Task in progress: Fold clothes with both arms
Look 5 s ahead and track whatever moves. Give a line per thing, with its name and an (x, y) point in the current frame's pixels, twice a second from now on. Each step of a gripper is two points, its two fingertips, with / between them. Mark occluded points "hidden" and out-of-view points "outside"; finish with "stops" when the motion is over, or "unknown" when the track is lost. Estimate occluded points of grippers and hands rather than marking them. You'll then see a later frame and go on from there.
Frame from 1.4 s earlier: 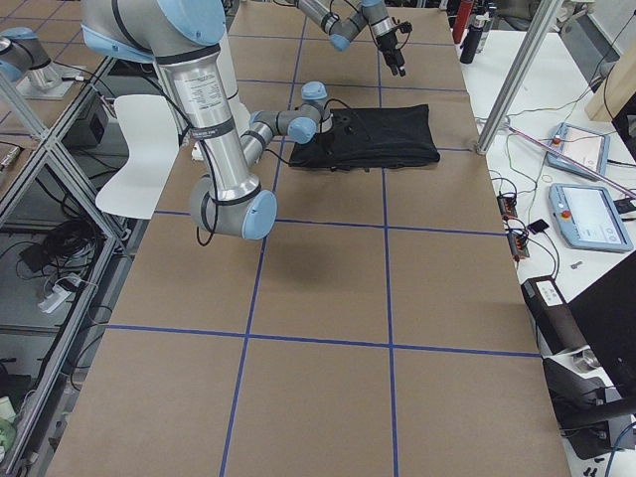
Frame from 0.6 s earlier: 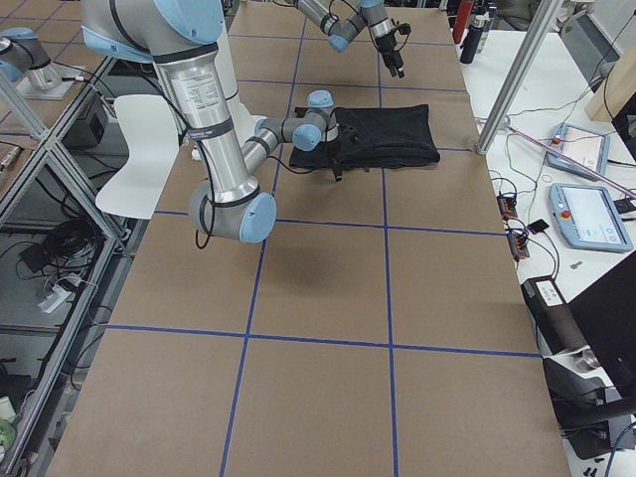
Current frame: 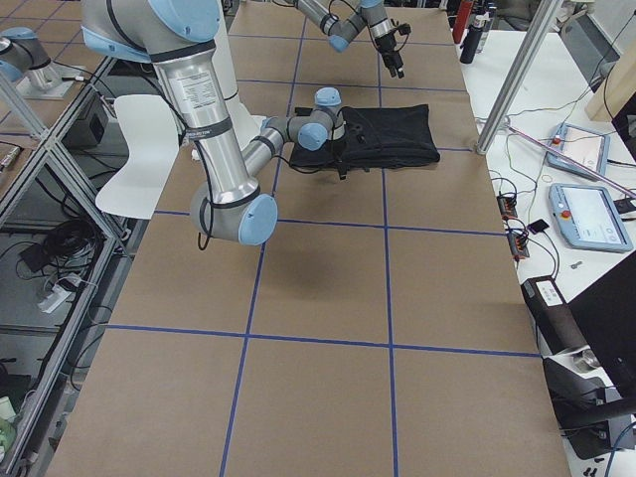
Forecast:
robot's right gripper: (337, 163)/(342, 178) (339, 149)/(345, 164) (344, 144)/(350, 159) (347, 148)/(353, 163) (349, 156)/(356, 170) (353, 163)/(360, 177) (359, 162)/(366, 177) (368, 144)/(376, 159) (382, 142)/(389, 155) (385, 148)/(392, 161) (385, 153)/(392, 166)

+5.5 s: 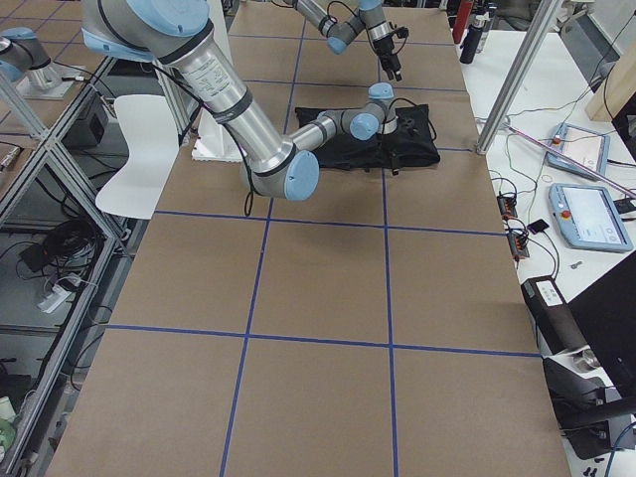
robot's left gripper: (392, 80)/(399, 81) (392, 80)/(399, 81) (391, 79)/(397, 79) (377, 74)/(383, 71) (349, 78)/(356, 74) (324, 89)/(331, 86) (306, 98)/(313, 96) (301, 107)/(307, 107) (300, 111)/(306, 111) stops
robot's right gripper: (388, 161)/(395, 174) (391, 163)/(398, 177) (392, 143)/(398, 160) (376, 132)/(379, 152) (356, 130)/(357, 151) (345, 131)/(343, 154) (342, 127)/(339, 150) stops

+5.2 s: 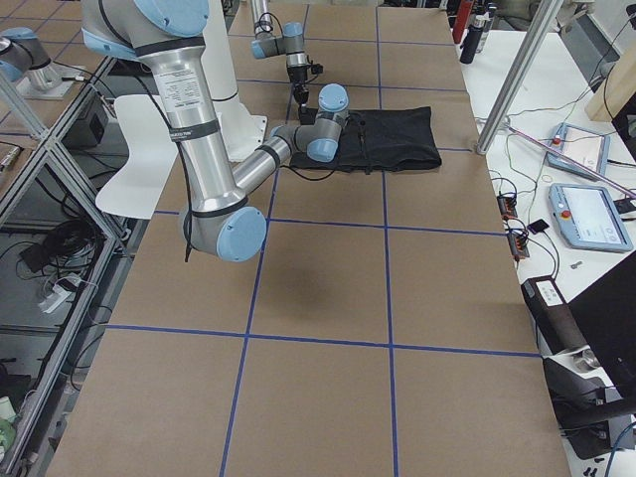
robot's right gripper: (339, 129)/(336, 152) (331, 131)/(324, 153) (317, 139)/(309, 158) (309, 145)/(301, 163) (306, 150)/(298, 168) (303, 152)/(295, 170) (301, 153)/(293, 170) (300, 151)/(292, 168) (299, 154)/(292, 170) stops

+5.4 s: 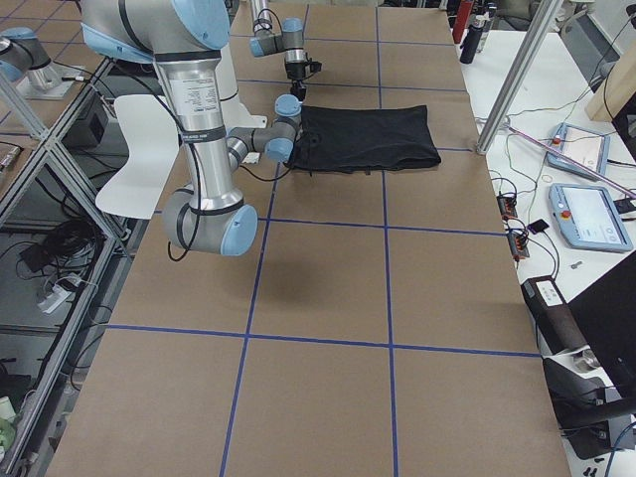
black garment: (365, 139) (364, 138) (363, 137) (356, 138) (347, 139) (336, 140) (341, 140) (348, 140) (354, 140) (362, 139) (365, 140)
robot's left gripper: (300, 112)/(300, 112) (300, 112)/(300, 112) (299, 110)/(299, 110) (296, 103)/(296, 103) (290, 98)/(290, 98) (274, 98)/(275, 98) (277, 92)/(278, 92) (306, 82)/(307, 82) (347, 89)/(347, 89) (376, 84)/(376, 84) (386, 92)/(386, 92)
robot's right gripper: (297, 157)/(292, 168) (296, 159)/(294, 163) (295, 157)/(295, 157) (286, 150)/(286, 150) (270, 146)/(269, 146) (256, 138)/(256, 138) (273, 136)/(272, 136) (308, 134)/(308, 135) (337, 131)/(337, 131) (364, 133)/(364, 134) (382, 137)/(382, 138)

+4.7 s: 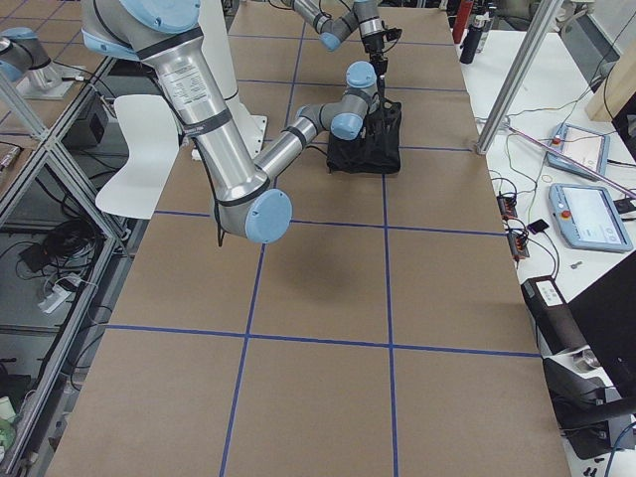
robot's left gripper: (381, 86)/(382, 86) (387, 94)/(387, 94) (390, 99)/(390, 99) (388, 99)/(394, 99) (387, 95)/(397, 95) (386, 93)/(395, 93) (382, 93)/(390, 94) stops
robot's right gripper: (372, 135)/(372, 135) (386, 139)/(386, 140) (390, 142)/(389, 145) (397, 136)/(390, 152) (394, 126)/(389, 148) (372, 124)/(378, 143) (364, 124)/(374, 140) (364, 127)/(372, 138) (363, 133)/(370, 143) (360, 138)/(367, 147) (360, 140)/(365, 147)

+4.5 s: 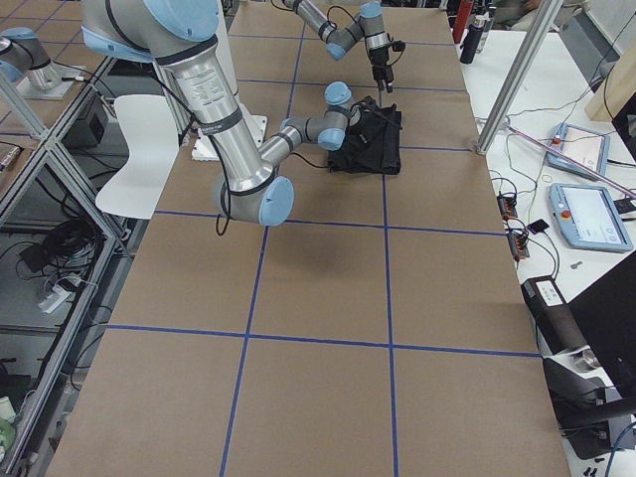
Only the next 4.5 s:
robot's right gripper: (360, 138)/(366, 147) (360, 140)/(365, 148) (360, 142)/(365, 150) (364, 145)/(364, 145) (371, 138)/(371, 138) (379, 148)/(379, 148) (384, 154)/(384, 154) (398, 164)/(398, 164) (404, 164)/(404, 164) (403, 153)/(409, 162)

